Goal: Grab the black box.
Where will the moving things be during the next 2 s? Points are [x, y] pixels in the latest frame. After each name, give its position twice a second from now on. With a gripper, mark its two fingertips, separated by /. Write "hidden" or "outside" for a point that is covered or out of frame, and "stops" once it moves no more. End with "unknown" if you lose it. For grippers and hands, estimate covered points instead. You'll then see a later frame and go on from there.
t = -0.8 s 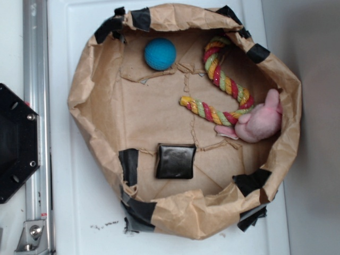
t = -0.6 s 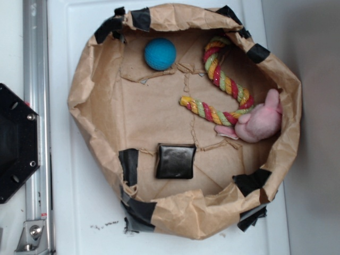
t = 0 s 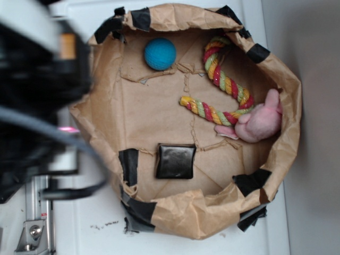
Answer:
black robot gripper: [64, 66]/[58, 114] [195, 75]/[191, 123] [205, 99]/[202, 146] [212, 113]/[208, 157] [205, 130]/[202, 175]

